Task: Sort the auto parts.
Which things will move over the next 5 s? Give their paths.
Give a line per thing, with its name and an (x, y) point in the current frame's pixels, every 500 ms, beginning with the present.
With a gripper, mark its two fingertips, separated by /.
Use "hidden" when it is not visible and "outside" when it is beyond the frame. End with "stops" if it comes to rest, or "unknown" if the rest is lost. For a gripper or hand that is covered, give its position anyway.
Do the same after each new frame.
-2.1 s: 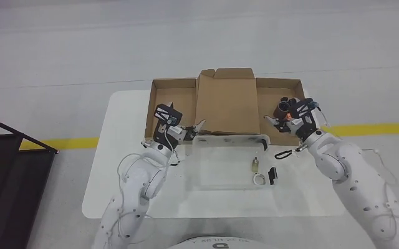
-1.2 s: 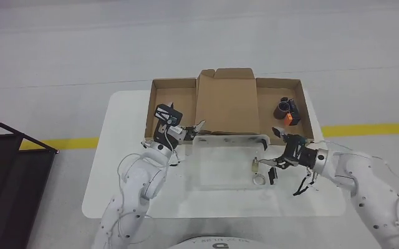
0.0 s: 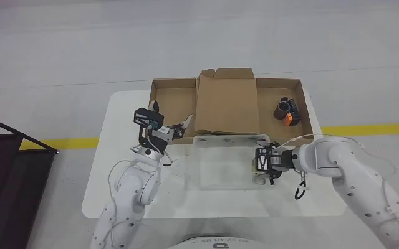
small brass fitting: (255, 165) (255, 165) (255, 165) (255, 165) (253, 163) (251, 161) (250, 160) (245, 155) (236, 149) (218, 141) hidden
robot's left gripper: (153, 102)/(194, 116) (140, 104)/(182, 115) (140, 104)/(182, 115) (140, 104)/(182, 115) (140, 104)/(182, 115) (140, 104)/(182, 115) (140, 104)/(182, 115) (118, 99)/(164, 105) (85, 113)/(128, 109) stops
robot's right gripper: (259, 181)/(258, 143) (254, 179)/(253, 150) (252, 181)/(249, 152) (252, 178)/(250, 155) (250, 171)/(249, 160) (248, 171)/(247, 161) (246, 166)/(244, 156) (244, 165)/(242, 154) (229, 154)/(226, 143) (217, 153)/(213, 142) (186, 135)/(181, 126)

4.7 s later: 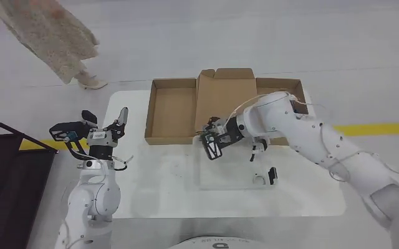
small brass fitting: (204, 136) hidden hidden (187, 127) (189, 128) (192, 127) stops
robot's right gripper: (203, 144)/(198, 134) (181, 133)/(178, 124) (183, 124)/(181, 116) (182, 128)/(175, 98) (188, 116)/(181, 77) (197, 121)/(188, 80) (201, 120)/(193, 80) (221, 119)/(221, 80) (238, 128)/(240, 89) (234, 129)/(236, 91) (232, 127)/(233, 89)

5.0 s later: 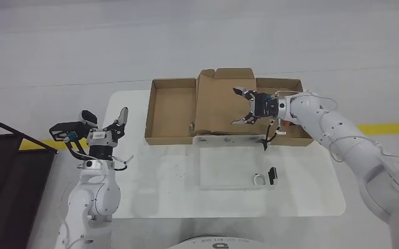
silver metal ring: (259, 179) (259, 179) (259, 179) (259, 179) (259, 179) (259, 179) (259, 179) (259, 179) (259, 179) (259, 179) (252, 173)
robot's right gripper: (232, 127)/(233, 89) (234, 144)/(228, 107) (242, 167)/(229, 131) (253, 177)/(241, 139) (253, 181)/(240, 143) (256, 180)/(241, 144) (255, 183)/(240, 147) (255, 182)/(242, 147) (260, 182)/(245, 150) (261, 181)/(246, 149) (250, 171)/(244, 156)

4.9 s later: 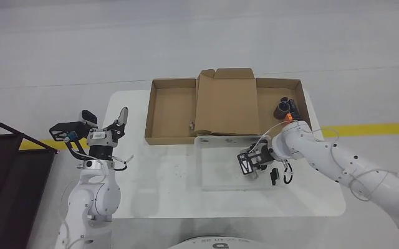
silver metal ring: (252, 174) (252, 171) (251, 169) (249, 165) (249, 161) (262, 162) (262, 162) (248, 149) (230, 142) (213, 137) (198, 130)
robot's right gripper: (251, 173)/(242, 152) (251, 173)/(245, 159) (250, 172)/(245, 160) (245, 165)/(244, 164) (246, 155)/(246, 155) (258, 159)/(258, 158) (258, 159)/(258, 158) (245, 144)/(245, 143) (225, 143)/(225, 141) (213, 134)/(213, 132) (190, 129)/(191, 127)

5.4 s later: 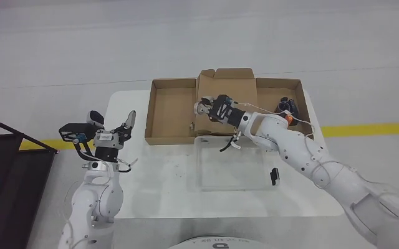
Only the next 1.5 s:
silver metal ring: (199, 108) (192, 112) hidden hidden
robot's left gripper: (93, 113)/(136, 112) (83, 113)/(122, 107) (80, 112)/(119, 104) (80, 112)/(119, 104)
robot's right gripper: (198, 104)/(199, 102) (191, 108)/(191, 107) (179, 109)/(180, 107) (174, 114)/(184, 96)

